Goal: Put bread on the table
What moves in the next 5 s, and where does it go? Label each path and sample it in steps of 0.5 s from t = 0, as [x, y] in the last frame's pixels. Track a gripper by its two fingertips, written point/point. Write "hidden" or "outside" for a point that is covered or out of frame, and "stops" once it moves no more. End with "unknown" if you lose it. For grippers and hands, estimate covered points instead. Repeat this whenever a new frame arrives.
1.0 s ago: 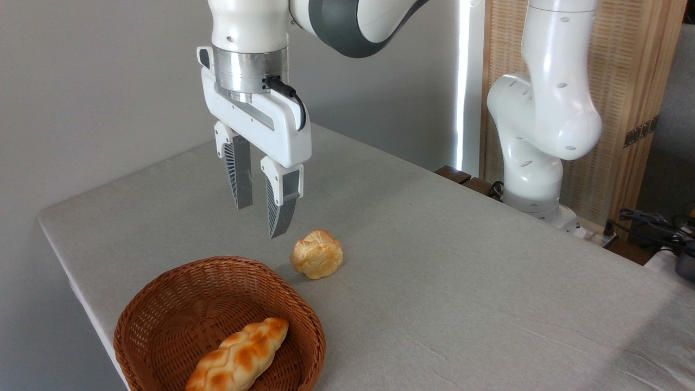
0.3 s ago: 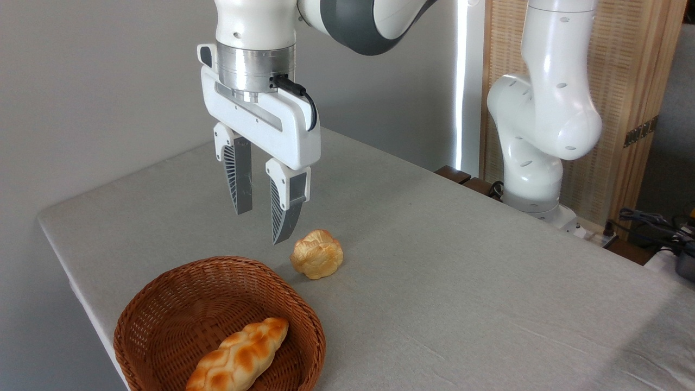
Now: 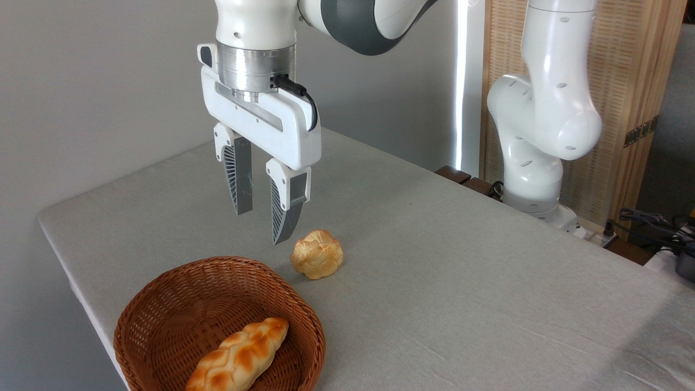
long braided bread loaf: [238, 356] [238, 356] [238, 356] [238, 356] [238, 356] [238, 356] [238, 356] [235, 358] [232, 359] [228, 360] [218, 353]
robot gripper: [243, 213]/[278, 243] [243, 213]/[278, 243] [243, 213]/[278, 243] [243, 213]/[278, 243] [236, 226]/[270, 258] [228, 267]/[261, 302] [237, 321]/[269, 354] [237, 334]/[265, 365] [234, 337]/[258, 365] [232, 339]/[252, 363] [226, 334]/[240, 350]

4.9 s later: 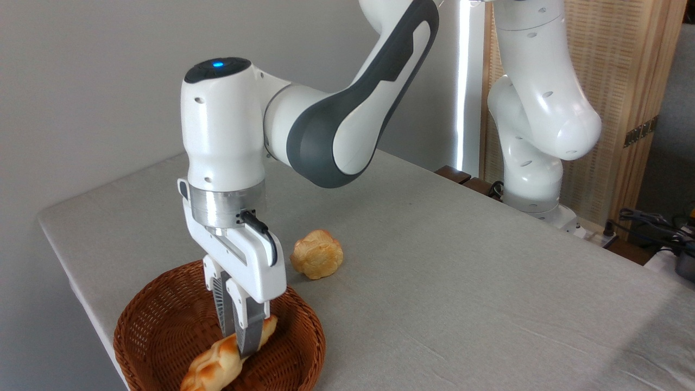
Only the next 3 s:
long braided bread loaf: [224, 359] [195, 328] [247, 280] [299, 241] [338, 240] [357, 237] [361, 237]
robot gripper: [230, 341]/[245, 357] [207, 304]/[220, 318] [255, 258]/[269, 271] [302, 219]/[318, 231] [339, 219]/[355, 230] [342, 216]/[359, 232] [300, 209]/[327, 237]

